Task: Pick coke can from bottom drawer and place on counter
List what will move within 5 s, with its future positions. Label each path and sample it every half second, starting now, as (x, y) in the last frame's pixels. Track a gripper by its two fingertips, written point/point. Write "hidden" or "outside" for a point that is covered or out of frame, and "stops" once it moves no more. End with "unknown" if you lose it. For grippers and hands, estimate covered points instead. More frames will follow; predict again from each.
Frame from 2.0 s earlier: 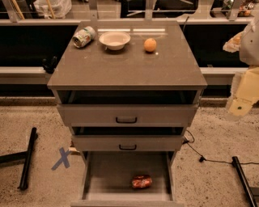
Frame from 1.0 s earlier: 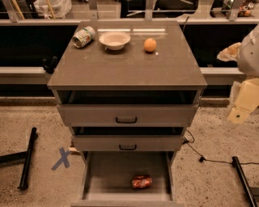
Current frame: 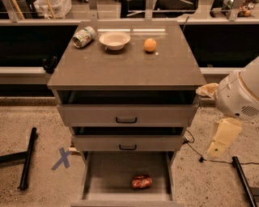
robot gripper: (197, 92)/(209, 158) (187, 112)/(199, 175) (173, 139)/(180, 199) (171, 141)/(180, 199) (167, 149)/(177, 201) (164, 157)/(175, 204) (161, 163)/(172, 205) (159, 163)/(171, 205) (156, 162)/(167, 203) (155, 162)/(164, 201) (153, 162)/(161, 199)

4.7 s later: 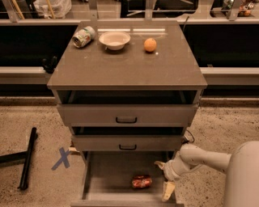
red coke can: (142, 182) (142, 182) (142, 182) (142, 182) (142, 182) (142, 182) (141, 182) (143, 181) (152, 176) (159, 173) (161, 168)
robot gripper: (155, 163)/(163, 201) (152, 162)/(160, 199) (149, 161)/(157, 196) (145, 161)/(153, 195) (142, 163)/(150, 195) (139, 168)/(145, 195) (138, 173)/(141, 191) (139, 173)/(142, 188) (148, 168)/(151, 184) (155, 165)/(158, 181) (157, 160)/(161, 177)

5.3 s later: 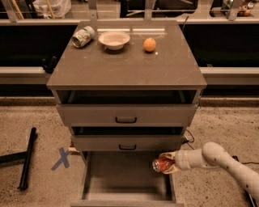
red coke can: (163, 164) (170, 152) (173, 144) (177, 138) (182, 133) (186, 121) (188, 114) (192, 93) (193, 87) (192, 73) (188, 65)
robot gripper: (159, 156)/(163, 173) (165, 143)/(171, 161) (168, 135)/(174, 153) (171, 129)/(178, 147) (176, 124)/(184, 142) (180, 112)/(187, 132) (183, 103)/(189, 125) (186, 83)/(189, 106) (187, 76)/(189, 100) (188, 62)/(188, 88) (184, 54)/(183, 79)

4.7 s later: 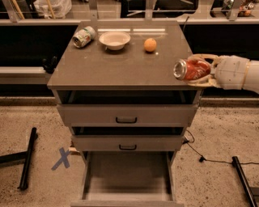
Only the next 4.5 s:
red coke can: (192, 69) (185, 63) (178, 57) (173, 57) (167, 56) (162, 54) (159, 50) (157, 50) (156, 54) (155, 56)
robot gripper: (188, 58)/(188, 84) (182, 52)/(181, 77) (175, 47)/(175, 70) (170, 47)/(170, 69) (164, 47)/(165, 68) (160, 45)/(160, 65) (156, 40)/(157, 60) (154, 36)/(154, 58) (157, 29)/(156, 65) (159, 23)/(159, 71)

